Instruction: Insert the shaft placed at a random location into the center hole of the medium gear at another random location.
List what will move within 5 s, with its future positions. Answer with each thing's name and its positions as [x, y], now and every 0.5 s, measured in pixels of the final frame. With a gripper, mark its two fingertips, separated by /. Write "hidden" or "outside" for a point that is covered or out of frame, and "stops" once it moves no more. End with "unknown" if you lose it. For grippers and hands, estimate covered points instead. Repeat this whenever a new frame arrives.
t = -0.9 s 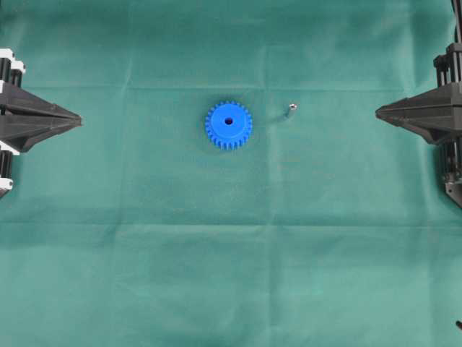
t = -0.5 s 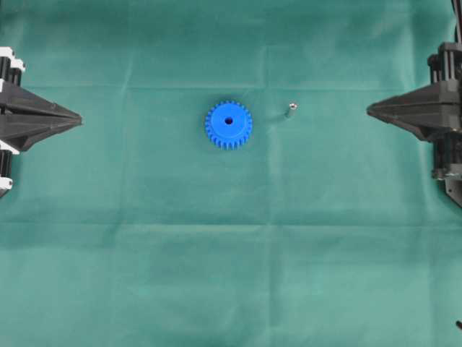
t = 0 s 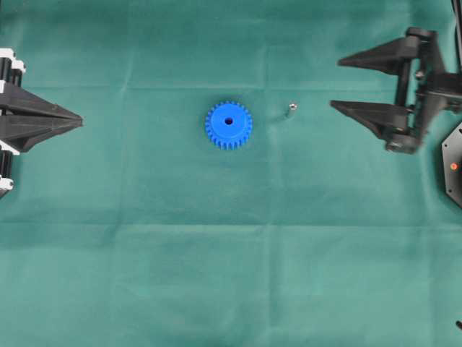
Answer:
small metal shaft: [291, 111] [291, 111] [291, 111] [291, 110] [292, 106] [291, 101] [292, 98] [259, 106] [227, 112] [221, 116] [223, 120]
robot's right gripper: [325, 106]/[333, 56] [292, 105]/[301, 67] [282, 115]/[292, 81] [284, 114]/[293, 85] [287, 104]/[289, 98] [286, 99]/[288, 92] [286, 95]/[288, 88] [251, 105]/[252, 98] [216, 111]/[217, 104] [213, 114]/[214, 107] [216, 120]/[217, 114]

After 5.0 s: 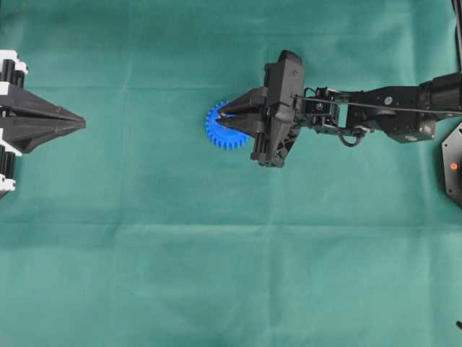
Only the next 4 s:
robot's right gripper: [216, 120]/[217, 114] [216, 118]/[218, 111] [218, 113]/[219, 106] [217, 116]/[218, 109] [219, 112]/[220, 105] [219, 111]/[220, 104] [221, 117]/[223, 111] [222, 120]/[223, 114] [218, 135]/[224, 99]

